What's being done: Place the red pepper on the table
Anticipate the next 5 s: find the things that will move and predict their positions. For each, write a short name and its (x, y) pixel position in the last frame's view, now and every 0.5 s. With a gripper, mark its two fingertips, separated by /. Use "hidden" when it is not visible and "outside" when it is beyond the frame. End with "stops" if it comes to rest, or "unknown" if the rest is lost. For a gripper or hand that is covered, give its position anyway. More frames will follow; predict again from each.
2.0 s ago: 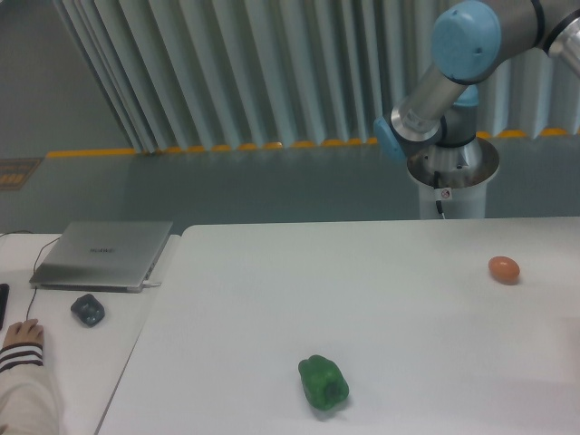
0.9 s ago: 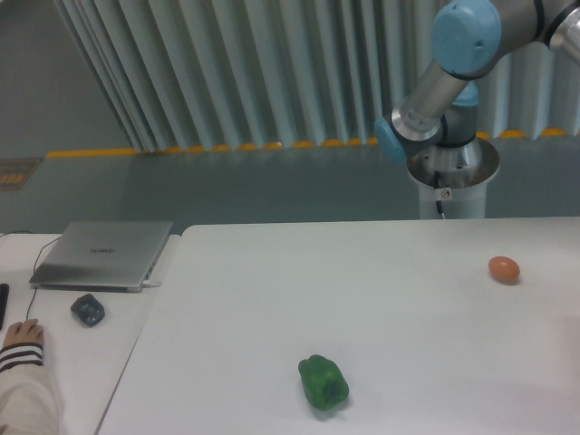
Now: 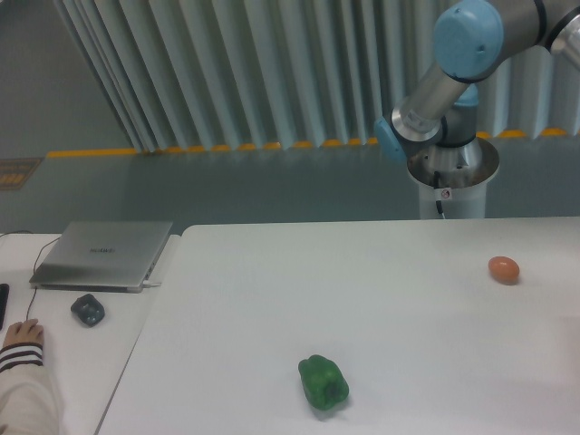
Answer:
red bell pepper: hidden hidden hidden hidden hidden hidden hidden (575, 323) (532, 315) (498, 332) (479, 335)
gripper: outside outside outside outside outside outside outside outside/(574, 311) (548, 323)/(522, 299) (516, 341)/(489, 319) (492, 346)/(464, 322)

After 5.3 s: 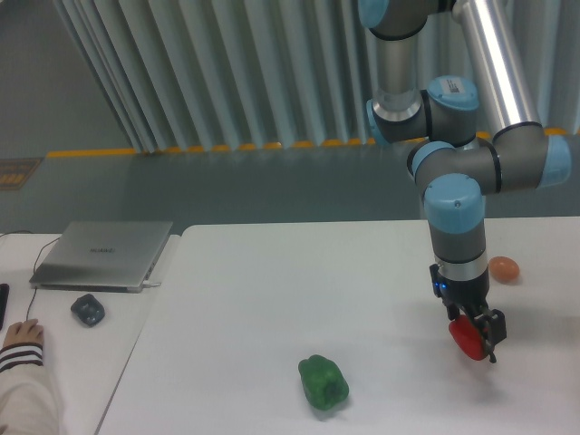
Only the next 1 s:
red bell pepper: (469, 337) (475, 335) (455, 344)
gripper: (485, 345)/(458, 321) (489, 347)/(453, 317) (496, 348)/(459, 318)

